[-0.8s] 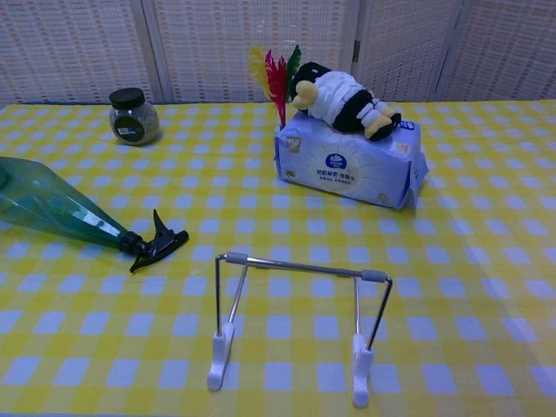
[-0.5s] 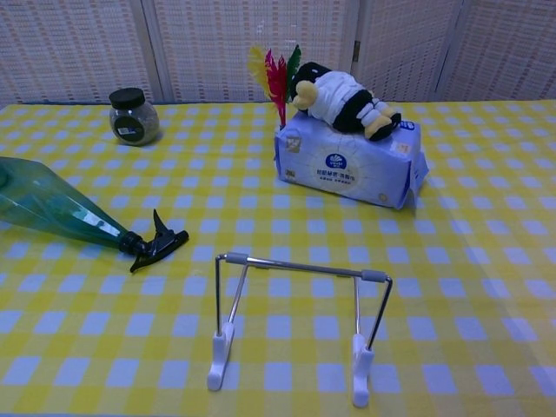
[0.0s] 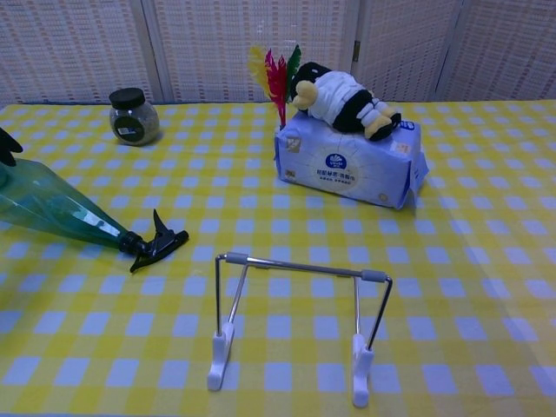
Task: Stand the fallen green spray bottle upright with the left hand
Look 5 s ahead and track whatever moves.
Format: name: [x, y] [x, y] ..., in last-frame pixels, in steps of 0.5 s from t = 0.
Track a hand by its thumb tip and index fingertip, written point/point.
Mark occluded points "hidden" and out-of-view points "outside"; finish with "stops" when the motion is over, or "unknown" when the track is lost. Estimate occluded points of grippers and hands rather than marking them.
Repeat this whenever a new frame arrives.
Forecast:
green spray bottle: [66, 209] [66, 209] [66, 209] [66, 209] [66, 210] [64, 209] [61, 206] [68, 196] [79, 149] [64, 123] [51, 129]
left robot hand: [0, 214]/[21, 150] [45, 218]/[80, 158] [81, 225]/[124, 168] [78, 247]/[116, 203] [84, 255]/[119, 217] [91, 257]/[120, 224] [95, 248]/[116, 223] [101, 230]/[119, 206] [83, 159]/[97, 130] [38, 87]/[49, 66] [16, 75]/[28, 59]

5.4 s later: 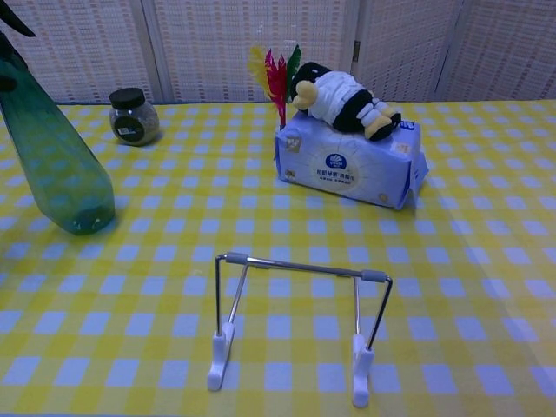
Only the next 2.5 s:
green spray bottle: [48, 135] [58, 137] [59, 136] stops
left robot hand: [15, 84]/[26, 69] [23, 92]/[35, 74] [29, 97]/[40, 72] [21, 99]/[36, 64] [0, 103]/[14, 71] outside

